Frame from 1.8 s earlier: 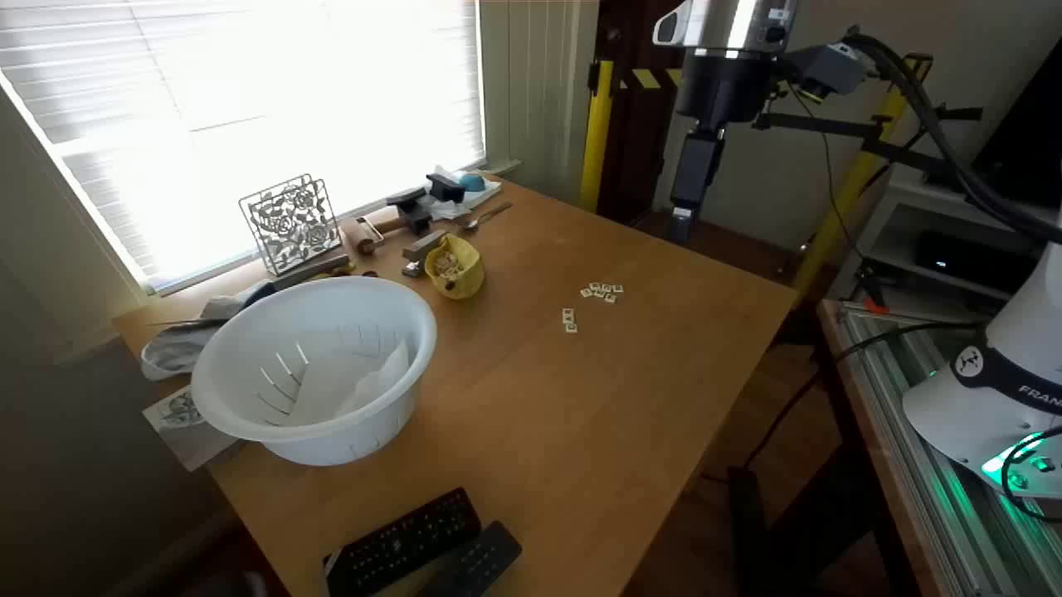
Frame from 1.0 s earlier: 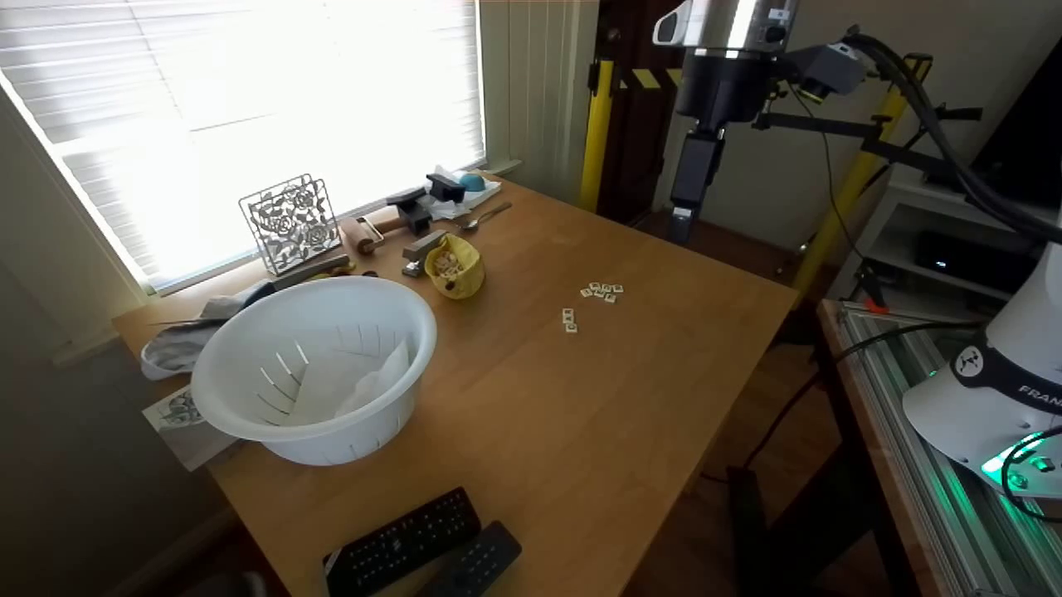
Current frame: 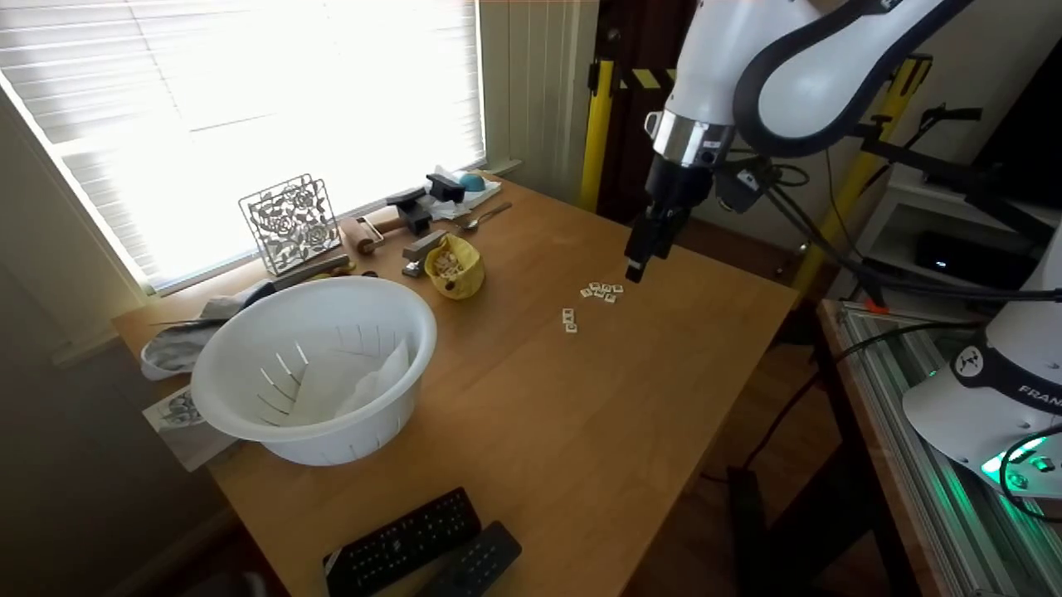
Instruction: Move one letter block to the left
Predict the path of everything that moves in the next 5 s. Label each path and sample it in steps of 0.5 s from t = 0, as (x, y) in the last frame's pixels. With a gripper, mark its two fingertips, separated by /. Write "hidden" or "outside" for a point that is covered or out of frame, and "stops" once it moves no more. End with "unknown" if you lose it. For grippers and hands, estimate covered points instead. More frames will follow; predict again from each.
white letter tile: (599, 294) (599, 294) (599, 294) (599, 294) (599, 294) (599, 294) (597, 295) (593, 298) (586, 301) (579, 303) (572, 304)
gripper: (658, 257)/(633, 278) (636, 268)/(609, 290) (618, 272)/(593, 295) (616, 284)/(599, 300) (604, 290)/(601, 294) (601, 291)/(600, 291) (600, 293)/(600, 293) (595, 298)/(595, 298) (588, 303)/(588, 303) (581, 302)/(580, 302) (573, 302)/(573, 302)

